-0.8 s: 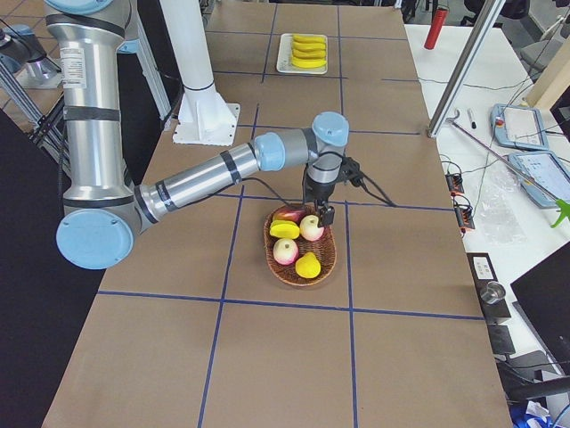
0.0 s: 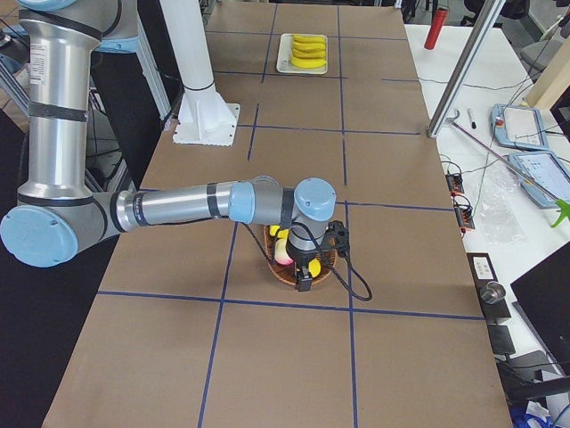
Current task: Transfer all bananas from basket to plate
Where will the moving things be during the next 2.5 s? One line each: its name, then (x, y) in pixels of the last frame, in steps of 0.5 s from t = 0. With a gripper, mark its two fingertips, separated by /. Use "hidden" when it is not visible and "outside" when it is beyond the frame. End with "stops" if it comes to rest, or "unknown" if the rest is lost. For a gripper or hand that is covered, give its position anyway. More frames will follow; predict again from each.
robot's right gripper: (292, 256)/(298, 286) (286, 265)/(292, 295) stops

